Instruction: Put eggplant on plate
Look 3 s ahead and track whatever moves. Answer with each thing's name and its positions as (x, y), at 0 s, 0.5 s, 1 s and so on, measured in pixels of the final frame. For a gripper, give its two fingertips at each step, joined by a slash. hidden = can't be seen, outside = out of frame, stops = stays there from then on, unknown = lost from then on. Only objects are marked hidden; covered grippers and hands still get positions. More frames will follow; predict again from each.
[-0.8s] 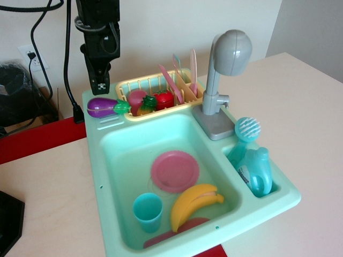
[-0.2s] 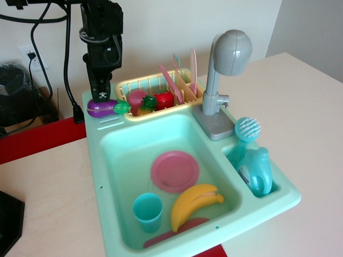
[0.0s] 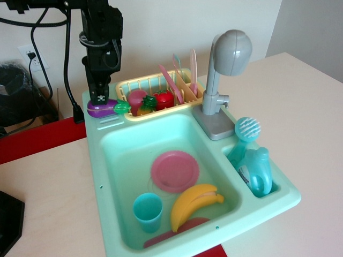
purple toy eggplant: (107, 108) (107, 108) (108, 107) (111, 104) (126, 118) (144, 136) (161, 154)
black robot gripper: (100, 104)/(99, 86) (102, 116)/(102, 96) (106, 121)/(105, 101) (112, 118)/(109, 100) (126, 134)/(124, 114) (143, 155)/(141, 132) (160, 175)/(159, 150)

